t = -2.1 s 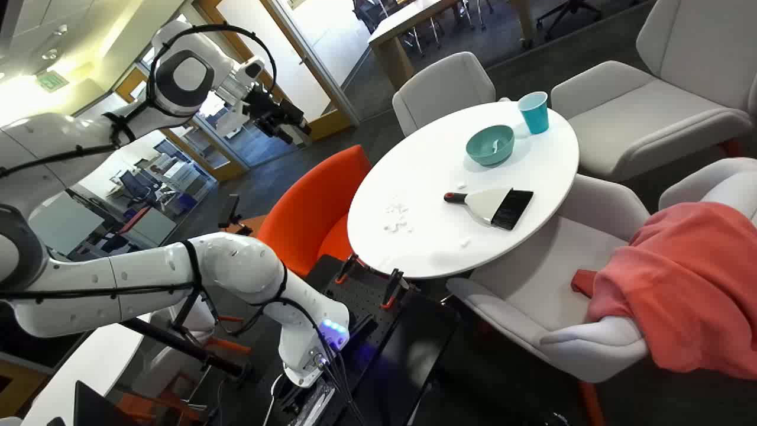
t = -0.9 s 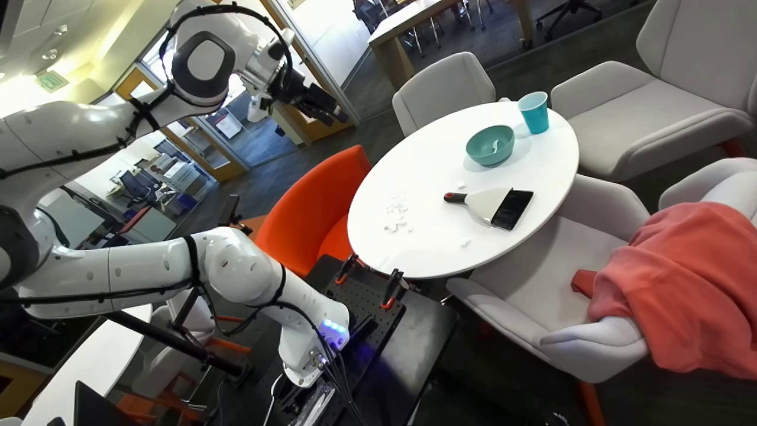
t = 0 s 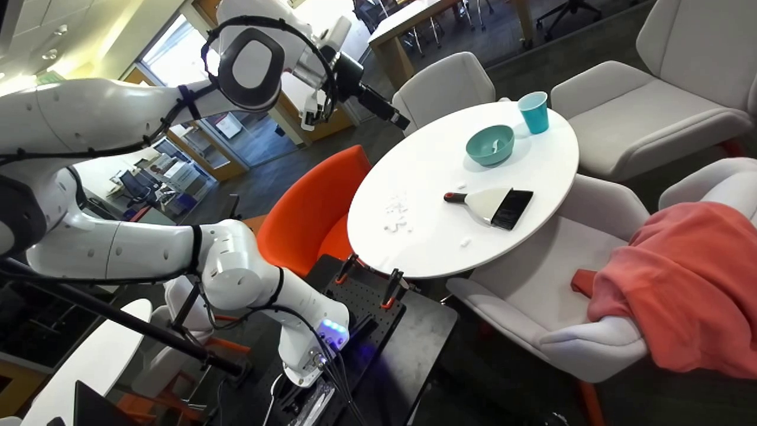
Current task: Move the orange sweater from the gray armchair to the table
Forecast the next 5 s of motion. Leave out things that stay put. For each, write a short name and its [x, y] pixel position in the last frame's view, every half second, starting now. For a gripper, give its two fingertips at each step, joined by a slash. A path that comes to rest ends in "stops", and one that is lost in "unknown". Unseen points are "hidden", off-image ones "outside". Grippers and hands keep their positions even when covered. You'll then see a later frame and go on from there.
gripper: [407, 123]/[397, 115] [481, 122]/[475, 100] [571, 158]/[576, 124] [573, 156]/[579, 122] [608, 178]/[629, 141] [664, 192]/[693, 153] [677, 214]/[707, 179] [673, 226]/[702, 193] [675, 231]/[705, 200] [679, 238]/[701, 215] [688, 232]/[694, 226]

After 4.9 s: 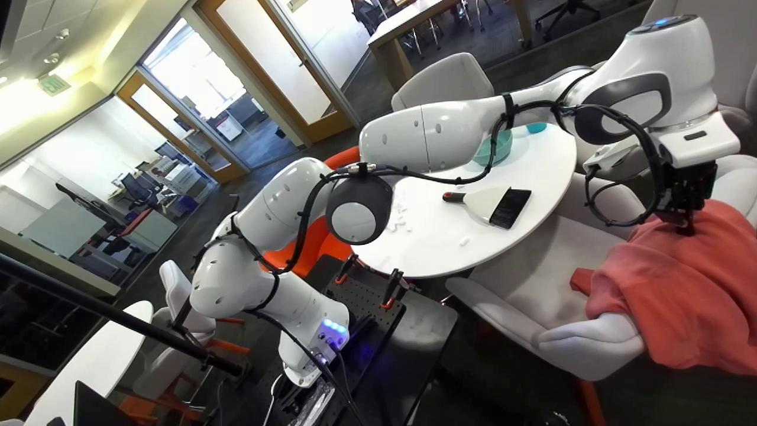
orange sweater: [686, 288] [686, 285] [685, 247] [681, 202] [664, 166] [649, 158] [609, 114] [496, 102] [467, 93] [422, 85] [373, 90]
gripper: [687, 234]/[695, 225] [687, 226]/[691, 222] [694, 169]/[696, 164] [676, 96]/[674, 91] [625, 32]/[621, 30] [616, 30]/[611, 28] outside outside outside outside outside

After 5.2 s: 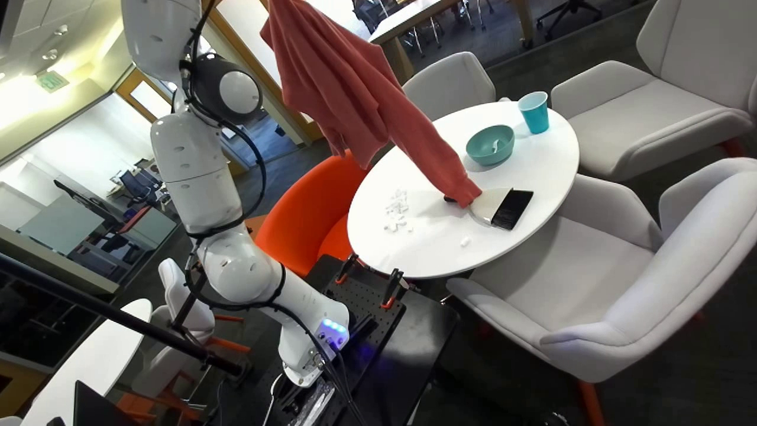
orange sweater: [356, 95] [344, 98] [333, 102] [338, 96] [361, 84] [369, 95] [380, 108] [386, 116] [395, 124] [405, 134] [416, 143]
gripper: outside outside [269, 13]/[265, 15] [283, 8]/[280, 11] [303, 2]/[301, 6] [316, 17]/[313, 21] [338, 43]/[336, 46] [342, 48]/[339, 51] [359, 66]/[356, 68] [384, 88]/[382, 90] [396, 112]/[393, 114]

